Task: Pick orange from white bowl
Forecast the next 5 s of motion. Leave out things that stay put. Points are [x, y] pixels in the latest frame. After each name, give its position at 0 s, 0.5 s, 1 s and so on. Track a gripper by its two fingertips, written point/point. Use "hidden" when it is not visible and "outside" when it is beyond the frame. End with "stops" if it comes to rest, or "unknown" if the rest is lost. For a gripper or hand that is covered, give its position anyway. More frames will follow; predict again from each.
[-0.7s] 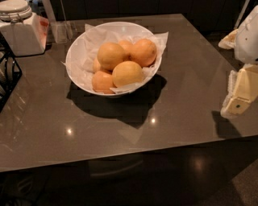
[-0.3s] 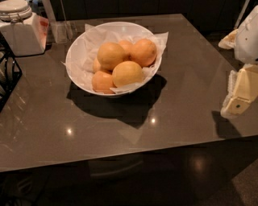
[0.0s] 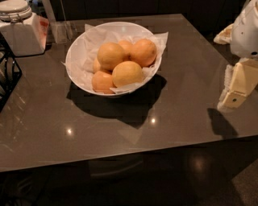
robot gripper: [222, 108]/[215, 40] [208, 89]/[196, 31] [199, 78]/[186, 24] [190, 69]/[176, 18] [175, 56]/[160, 9] [162, 53]/[150, 12] [157, 52]/[147, 15] [154, 54]/[145, 17] [151, 56]/[143, 23] [148, 56]/[142, 27] [147, 55]/[143, 30]

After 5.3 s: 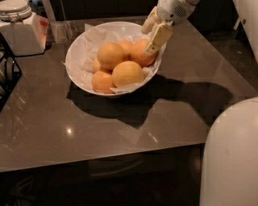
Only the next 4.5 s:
orange: [144, 53] [144, 53] [144, 53] [144, 53] [144, 53] [143, 53] [143, 53] [144, 50] [147, 41] [153, 41]
robot gripper: [147, 53]/[143, 32] [147, 57]/[142, 34] [146, 59]/[141, 37] [145, 60]/[141, 40] [145, 61]/[141, 41] [145, 62]/[141, 42] [145, 62]/[141, 43] [145, 60]/[142, 39] [148, 53]/[145, 30] [153, 57]/[150, 29]

